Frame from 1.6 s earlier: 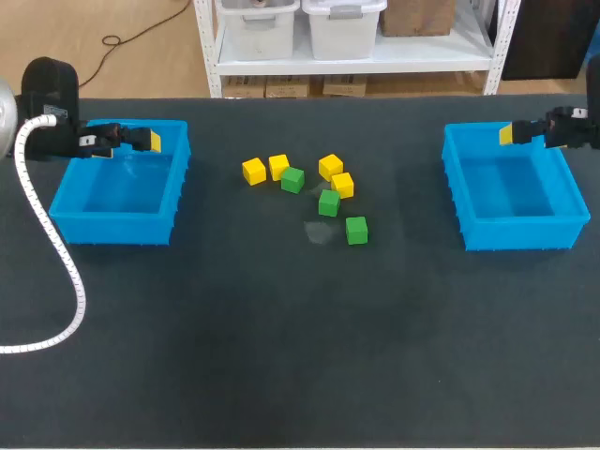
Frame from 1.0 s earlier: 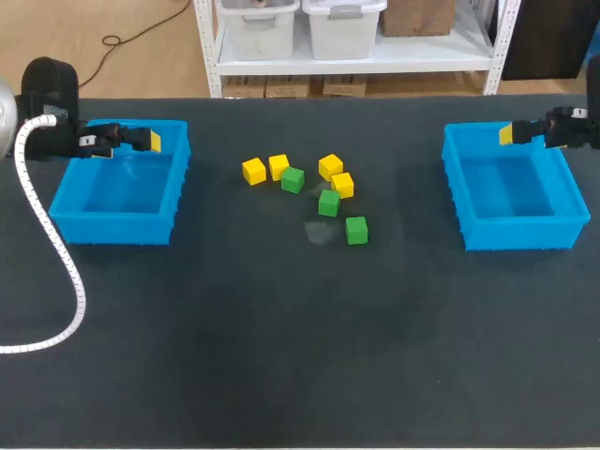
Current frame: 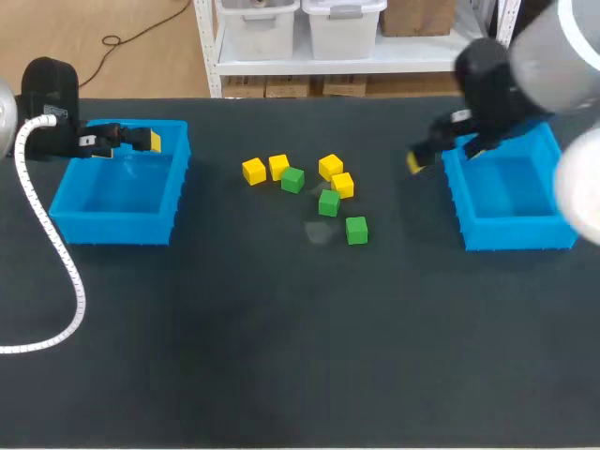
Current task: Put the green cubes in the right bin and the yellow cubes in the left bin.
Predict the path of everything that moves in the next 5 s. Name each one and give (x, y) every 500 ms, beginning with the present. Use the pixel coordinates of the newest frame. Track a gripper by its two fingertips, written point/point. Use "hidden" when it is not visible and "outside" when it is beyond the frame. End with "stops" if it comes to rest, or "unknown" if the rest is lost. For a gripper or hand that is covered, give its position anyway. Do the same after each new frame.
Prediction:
green cube: (356, 231) (356, 231) (356, 231) (358, 227) (382, 197) (460, 146) (524, 206) hidden hidden hidden hidden
robot's right gripper: (415, 168)/(465, 156) (360, 209)/(411, 194) (342, 235)/(391, 219) (345, 233)/(382, 223) (354, 202)/(371, 196) (457, 136)/(478, 133) (494, 157)/(535, 152) (384, 162)/(437, 140) (319, 189)/(375, 174) (294, 210)/(348, 207) (310, 202)/(362, 204)

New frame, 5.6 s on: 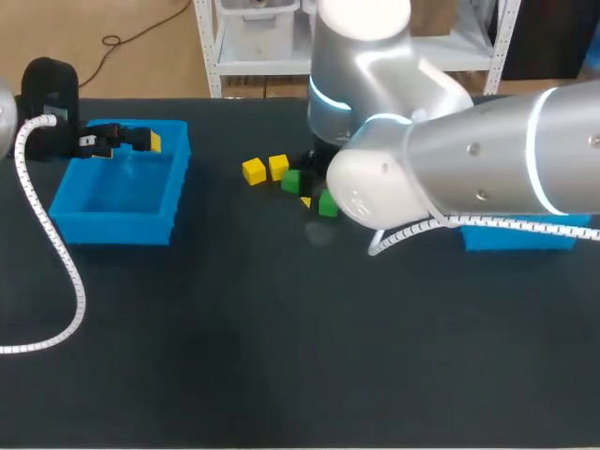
green cube: (329, 203) (339, 189) (384, 158) (510, 140) (529, 205) (529, 220) (529, 220) (529, 220) (529, 220) (529, 220) hidden
robot's right gripper: (312, 204)/(351, 206) (319, 207)/(337, 207) (369, 156)/(388, 156) (500, 141)/(522, 144) (466, 140)/(520, 142) (339, 116)/(394, 95) (274, 151)/(311, 112) (289, 150)/(321, 113) (287, 186)/(318, 151) (283, 190)/(311, 157) (284, 195)/(312, 163)

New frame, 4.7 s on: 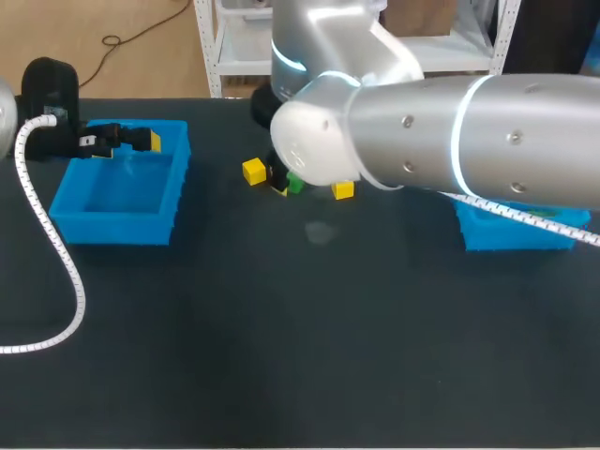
green cube: (292, 180) (292, 182) (292, 182) hidden hidden hidden hidden (476, 162) stops
robot's left gripper: (111, 153)/(155, 147) (111, 153)/(155, 147) (111, 153)/(155, 147) (111, 153)/(155, 147) (111, 153)/(155, 147) (111, 153)/(155, 147) (111, 153)/(155, 147) (111, 153)/(155, 147) (122, 141)/(168, 152) (182, 133)/(222, 159) (217, 145)/(253, 169)
robot's right gripper: (283, 191)/(311, 158) (283, 199)/(311, 168) (286, 201)/(306, 180) (292, 166)/(303, 155) (359, 108)/(375, 99) (454, 119)/(472, 118) (486, 148)/(505, 148) (468, 150)/(518, 151) stops

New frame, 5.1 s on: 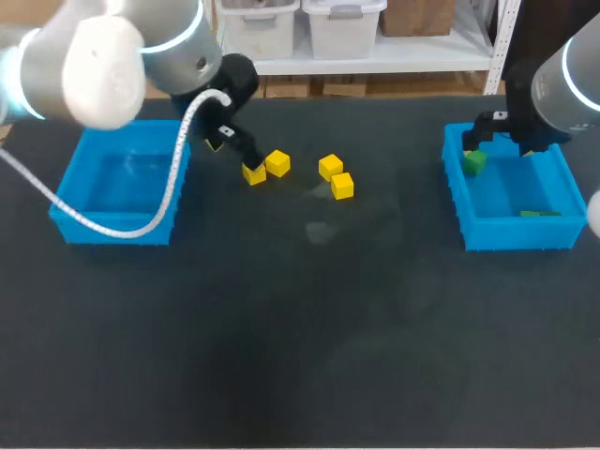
yellow cube: (254, 172) (254, 172) (254, 172) (254, 172) (243, 161) (195, 126) (131, 194) (151, 213) stops
robot's left gripper: (219, 147)/(254, 171) (225, 157)/(261, 181) (236, 159)/(270, 185) (241, 168)/(264, 186) (248, 166)/(262, 176) (164, 119)/(182, 124) (97, 143)/(129, 151) (170, 132)/(223, 148) (237, 147)/(283, 162) (264, 161)/(306, 182) (256, 162)/(300, 179)

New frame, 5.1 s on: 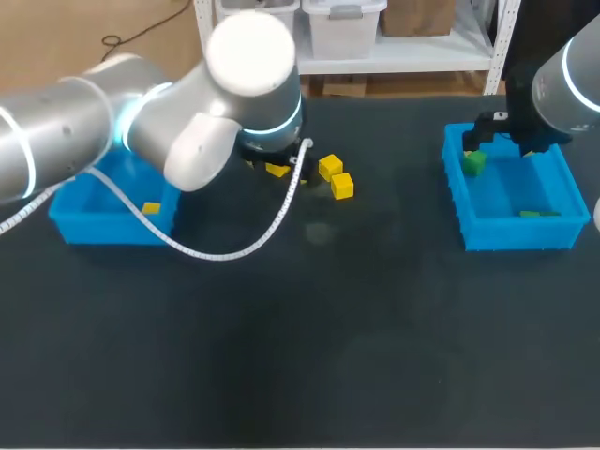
yellow cube: (277, 163) (277, 163) (272, 173) (252, 177) (201, 149) (144, 155) (134, 190) stops
robot's left gripper: (255, 162)/(300, 178) (254, 161)/(295, 170) (268, 165)/(288, 170) (241, 190)/(262, 196) (196, 134)/(219, 139) (109, 138)/(139, 143) (134, 100)/(190, 116) (264, 123)/(307, 155) (314, 135)/(334, 179) (346, 148)/(340, 193) (361, 164)/(332, 200)

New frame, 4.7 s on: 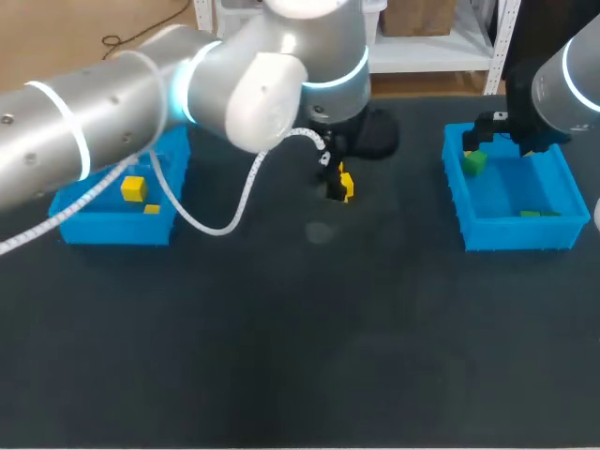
yellow cube: (342, 186) (342, 186) (342, 186) (342, 180) (330, 162) (268, 98) (210, 79) (158, 128) (105, 177) (113, 176) (114, 175)
robot's left gripper: (359, 154)/(343, 197) (365, 168)/(328, 198) (373, 187)/(326, 201) (361, 185)/(335, 195) (371, 163)/(357, 173) (319, 77)/(310, 93) (187, 58)/(187, 75) (113, 102)/(120, 117) (111, 74)/(148, 107) (225, 68)/(245, 118) (293, 77)/(286, 130)

